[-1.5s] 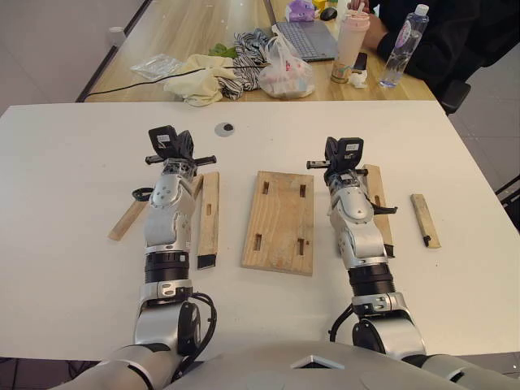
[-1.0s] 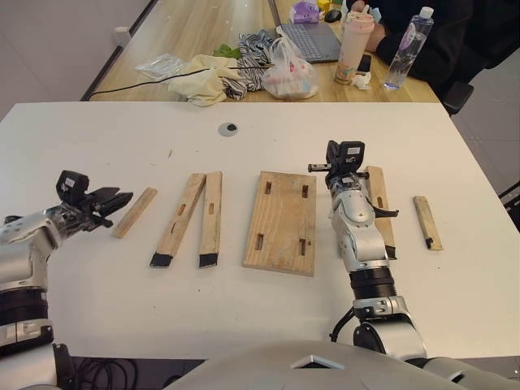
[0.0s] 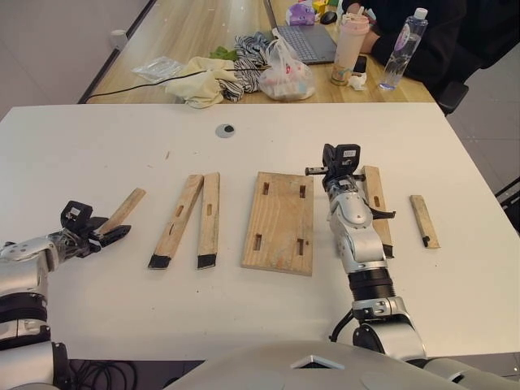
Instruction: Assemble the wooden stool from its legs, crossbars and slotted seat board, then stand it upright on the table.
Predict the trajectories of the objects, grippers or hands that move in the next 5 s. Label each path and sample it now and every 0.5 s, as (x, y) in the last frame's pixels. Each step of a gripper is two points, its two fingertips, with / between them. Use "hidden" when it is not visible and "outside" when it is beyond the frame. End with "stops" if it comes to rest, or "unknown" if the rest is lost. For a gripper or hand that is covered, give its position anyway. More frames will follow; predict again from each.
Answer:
plain wooden crossbar: (120, 213) (170, 183) (220, 153) (245, 144) (253, 149) (293, 158) (353, 171) (414, 184) (414, 171) (402, 178) (402, 189)
wooden leg with black tip: (377, 210) (377, 210) (377, 210) (377, 210) (377, 210) (377, 210) (377, 210) (377, 210) (375, 210) (376, 209) (389, 221)
left gripper: (110, 219)/(131, 227) (157, 190)/(174, 199) (205, 162)/(217, 172) (228, 153)/(238, 164) (235, 157)/(244, 168) (221, 156)/(231, 165) (193, 150)/(204, 156) (164, 145)/(176, 147) (169, 146)/(181, 149) (173, 143)/(184, 146) (179, 141)/(190, 145)
right gripper: (326, 144)/(331, 145) (296, 137)/(303, 138) (267, 130)/(276, 131) (260, 128)/(269, 128) (267, 128)/(275, 128) (307, 137)/(314, 136) (369, 153)/(375, 151) (430, 168)/(436, 166) (430, 157)/(435, 153) (414, 163)/(421, 159) (401, 172)/(413, 175)

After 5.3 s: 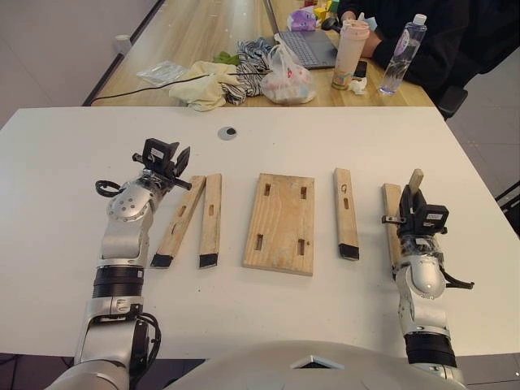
plain wooden crossbar: (409, 197) (415, 199) (413, 196) (382, 165) (372, 155) (368, 154) (368, 156) (384, 160) stops
wooden leg with black tip: (397, 229) (402, 229) (401, 228) (375, 201) (365, 190) (361, 188) (365, 186) (369, 185) stops
left gripper: (179, 142)/(190, 146) (181, 135)/(193, 140) (184, 136)/(196, 140) (188, 130)/(198, 134) (191, 124)/(201, 128) (190, 124)/(201, 128) (191, 132)/(201, 136) stops
right gripper: (406, 184)/(418, 188) (400, 198)/(420, 203) (401, 197)/(418, 202) (374, 168)/(386, 171) (362, 160)/(375, 163) (357, 149)/(375, 149) (362, 133)/(378, 133) (390, 132)/(402, 132) (395, 132)/(405, 132) (392, 132)/(402, 132) (390, 138)/(401, 139)

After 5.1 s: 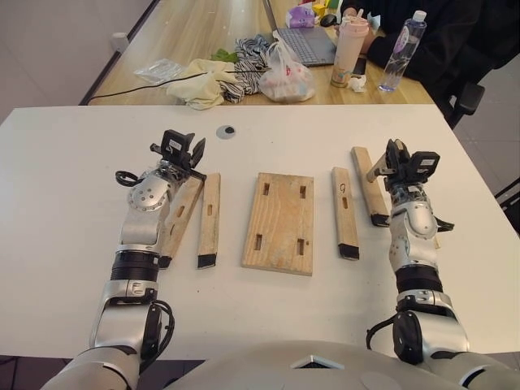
plain wooden crossbar: (383, 161) (383, 160) (380, 142) (376, 124) (369, 55) (321, 38) (321, 50) (271, 106) (282, 190) (284, 187) (286, 185)
wooden leg with black tip: (370, 185) (373, 185) (367, 166) (362, 147) (338, 86) (242, 72) (240, 104) (208, 125) (237, 190) (239, 187) (241, 184)
left gripper: (194, 133)/(205, 137) (193, 136)/(203, 140) (198, 121)/(209, 124) (203, 107)/(215, 109) (217, 78)/(223, 78) (218, 59)/(223, 55) (208, 40)/(193, 39) (180, 63)/(185, 58) (236, 142)/(242, 152) (240, 138)/(245, 149) (243, 134)/(248, 147)
right gripper: (390, 140)/(401, 141) (388, 138)/(399, 139) (377, 146)/(392, 144) (366, 153)/(386, 149) (340, 124)/(365, 115) (295, 144)/(309, 120) (297, 161)/(308, 135) (333, 180)/(344, 167) (383, 113)/(388, 111) (371, 119)/(377, 118) (359, 126)/(366, 124)

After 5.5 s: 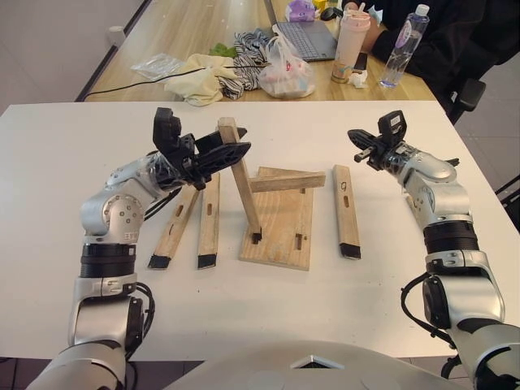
plain wooden crossbar: (288, 182) (290, 204) (295, 215) (298, 221) (298, 225) (305, 224) (308, 221) (308, 213) stops
wooden leg with black tip: (243, 180) (243, 194) (244, 206) (245, 215) (245, 219) (252, 220) (257, 218) (258, 208) stops
slotted wooden seat board: (279, 218) (281, 217) (286, 212) (289, 212) (289, 213) (291, 212) (292, 211) (293, 211) (296, 211) stops
left gripper: (246, 130)/(251, 145) (252, 158)/(253, 182) (249, 190)/(257, 220) (229, 204)/(242, 233) (224, 205)/(236, 239) (237, 193)/(245, 232) (249, 190)/(256, 227) (259, 187)/(266, 216) (258, 188)/(266, 213) (222, 189)/(236, 212) (180, 201)/(197, 219)
right gripper: (348, 132)/(354, 130) (347, 137)/(353, 135) (347, 140)/(353, 137) (346, 142)/(353, 139) (344, 151)/(351, 149) (340, 158)/(346, 155) (337, 159)/(344, 157) (335, 161)/(342, 159) (334, 164)/(340, 162) (338, 164)/(344, 162) (371, 151)/(378, 150)

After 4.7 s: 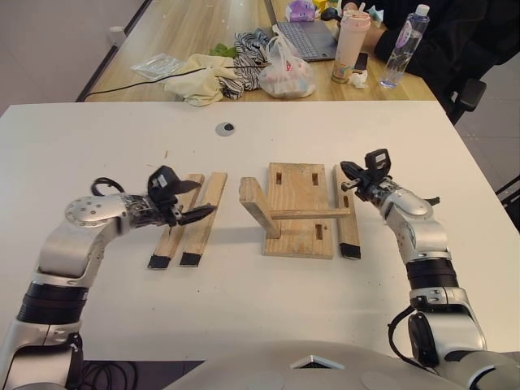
wooden leg with black tip: (177, 221) (169, 221) (166, 184) (234, 94) (292, 58) (304, 73) (311, 88) (328, 117) (347, 151) (366, 184) (368, 183)
left gripper: (201, 184)/(217, 207) (167, 212)/(184, 226) (152, 192)/(168, 202) (219, 111)/(231, 127) (274, 88)/(282, 111) (283, 102)/(290, 126) (288, 103)/(293, 129) (272, 94)/(280, 117) (252, 82)/(263, 103) (232, 71)/(246, 88) (232, 77)/(247, 94)
right gripper: (340, 163)/(347, 162) (392, 142)/(399, 143) (410, 101)/(421, 101) (371, 32)/(386, 32) (336, 0)/(351, 0) (329, 1)/(346, 0) (330, 4)/(347, 0) (341, 45)/(353, 37) (354, 95)/(359, 84) (367, 146)/(366, 131) (368, 150)/(366, 133)

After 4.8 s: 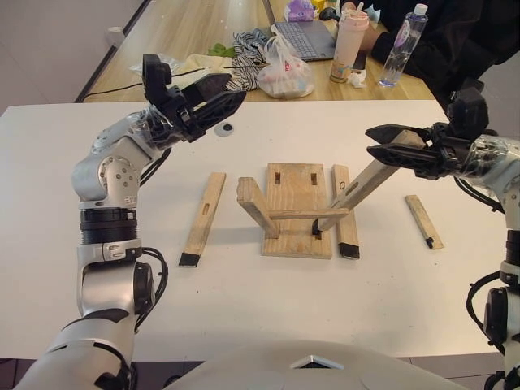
plain wooden crossbar: (309, 214) (309, 214) (309, 214) (307, 215) (304, 215) (302, 213) (296, 215) (291, 215) stops
wooden leg with black tip: (259, 207) (259, 207) (259, 207) (256, 207) (253, 207) (253, 206) (244, 211) stops
wooden leg with black tip: (366, 183) (371, 184) (368, 183) (366, 191) (363, 197) (359, 200) (353, 202) (344, 202) (334, 201) (336, 200) (340, 200)
slotted wooden seat board: (297, 210) (297, 210) (297, 210) (296, 211) (294, 211) (293, 212) (288, 212) (283, 212) (279, 213) stops
left gripper: (232, 76)/(246, 93) (232, 80)/(247, 96) (233, 84)/(249, 100) (236, 86)/(251, 103) (255, 101)/(266, 126) (297, 156)/(299, 190) (307, 195)/(308, 225) (307, 204)/(309, 230) (306, 208)/(309, 229) (273, 132)/(281, 151) (231, 35)/(247, 54)
right gripper: (366, 149)/(365, 132) (370, 152)/(368, 135) (366, 152)/(364, 134) (361, 170)/(359, 149) (355, 185)/(353, 161) (349, 191)/(347, 166) (343, 198)/(340, 172) (328, 205)/(326, 174) (312, 211)/(310, 175) (359, 125)/(367, 102) (422, 16)/(443, 10)

